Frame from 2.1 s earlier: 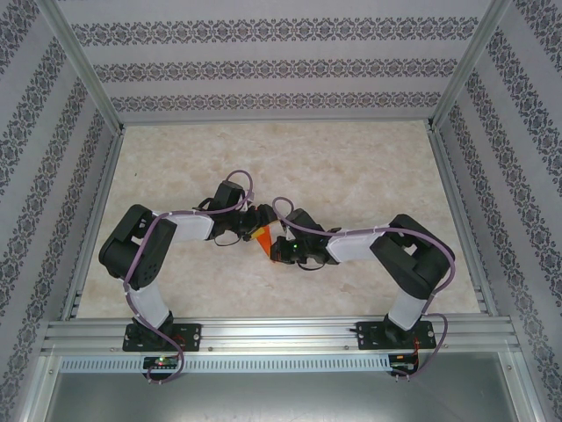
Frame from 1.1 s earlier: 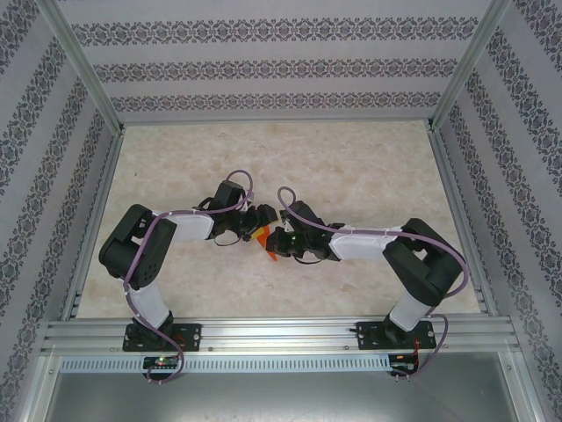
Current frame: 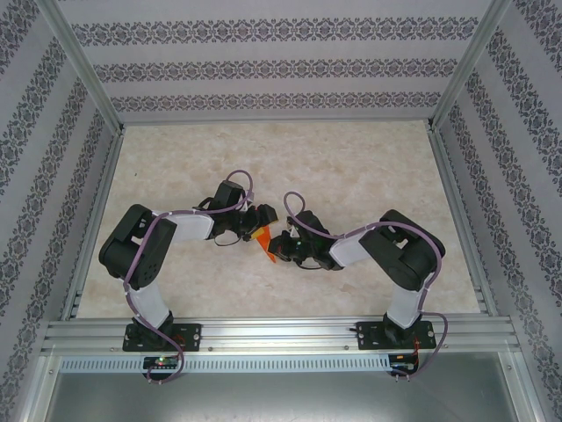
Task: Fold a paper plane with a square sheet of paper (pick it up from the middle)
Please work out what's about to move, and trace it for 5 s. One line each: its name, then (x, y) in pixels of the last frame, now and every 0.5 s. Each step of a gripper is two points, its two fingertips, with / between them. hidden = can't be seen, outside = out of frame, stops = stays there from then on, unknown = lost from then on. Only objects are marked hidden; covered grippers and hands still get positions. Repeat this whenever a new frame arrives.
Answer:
robot's left gripper: (263, 231)/(276, 220) (263, 232)/(276, 220) (263, 232)/(276, 221) (263, 232)/(276, 221) (263, 232)/(277, 221) (259, 224)/(273, 212) (257, 225)/(271, 214) (251, 223)/(264, 211) (244, 217)/(258, 205) (232, 210)/(247, 197) (246, 208)/(260, 198)
robot's right gripper: (267, 251)/(267, 251) (268, 260)/(269, 260) (273, 267)/(273, 267) (263, 245)/(263, 246) (265, 249)/(265, 249) (264, 250)/(265, 250) (264, 251)/(265, 251) (264, 252)/(265, 252) (264, 252)/(264, 252) stops

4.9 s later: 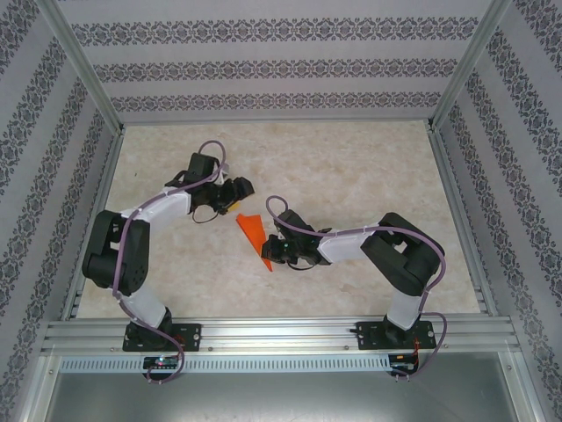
robot's left gripper: (239, 205)/(253, 194) (262, 227)/(276, 218) (259, 227)/(271, 218) (250, 224)/(263, 214) (248, 226)/(261, 215) (239, 220)/(252, 208) (242, 207)/(254, 196) (256, 235)/(266, 228) stops
robot's right gripper: (263, 256)/(263, 256) (263, 257)/(263, 257) (263, 257)/(263, 257) (263, 257)/(263, 257) (263, 257)/(263, 257) (263, 257)/(263, 257) (263, 257)/(263, 257) (263, 258)/(263, 258) (253, 253)/(253, 253) (261, 265)/(262, 265) (268, 274)/(269, 274)

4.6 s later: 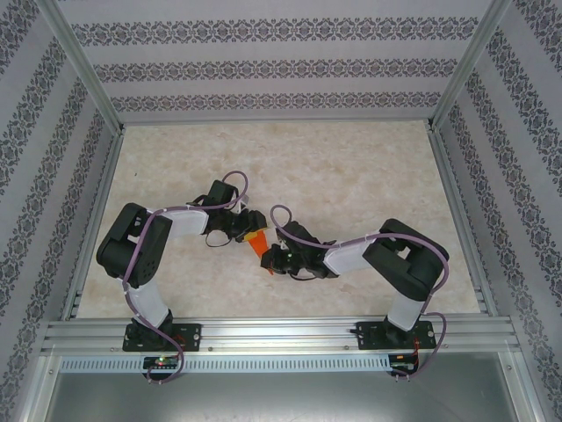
orange paper plane: (256, 240) (259, 239) (268, 235) stops
robot's left gripper: (256, 235)/(266, 228) (257, 233)/(267, 226) (269, 227)/(281, 223) (257, 212)/(278, 213) (256, 225)/(281, 226) (257, 230)/(271, 230) (248, 232)/(251, 232) stops
robot's right gripper: (261, 266)/(262, 266) (269, 274)/(270, 274) (290, 257)/(293, 258) (317, 241)/(328, 248) (311, 241)/(325, 248) (303, 237)/(317, 245) (283, 234)/(296, 239) (267, 235)/(279, 239) (263, 239)/(273, 243) (266, 238)/(278, 242) (261, 240)/(271, 242)

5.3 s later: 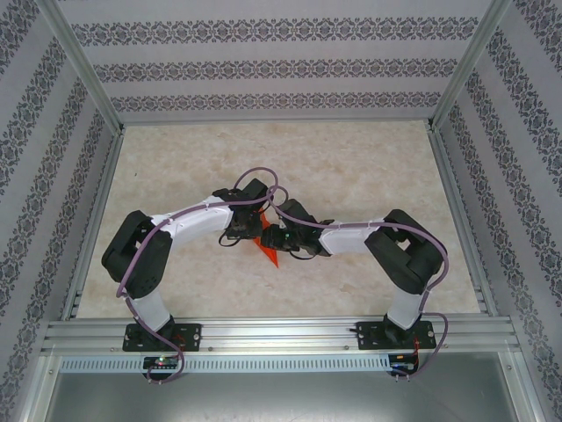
orange paper plane: (264, 234) (271, 230) (279, 225) (286, 222) (285, 225) (283, 225) (281, 225) (282, 225) (285, 225) stops
robot's left gripper: (246, 234)/(249, 234) (244, 234)/(250, 234) (240, 222)/(254, 220) (221, 226)/(235, 222) (221, 225)/(235, 222) (220, 225)/(234, 221) (219, 226)/(233, 222) (218, 224)/(232, 220) (211, 221)/(227, 216) (183, 217)/(215, 207) (151, 218)/(183, 205)
robot's right gripper: (261, 241)/(268, 242) (265, 243)/(267, 243) (284, 230)/(284, 230) (288, 233)/(290, 233) (286, 236)/(292, 236) (284, 236)/(292, 236) (282, 235)/(292, 235) (283, 234)/(296, 233) (291, 208)/(311, 208) (363, 191)/(390, 198) (380, 187)/(407, 193)

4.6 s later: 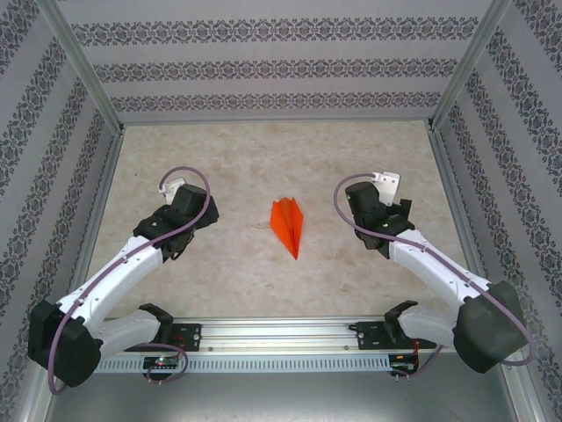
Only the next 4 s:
robot's left gripper: (174, 217)/(206, 206) (150, 218)/(182, 205) (145, 216)/(177, 204) (139, 216)/(171, 205) (155, 199)/(186, 194) (162, 195)/(192, 193) (170, 193)/(200, 194) stops
robot's right gripper: (373, 194)/(400, 200) (374, 190)/(399, 194) (375, 190)/(405, 194) (374, 186)/(404, 190) stops

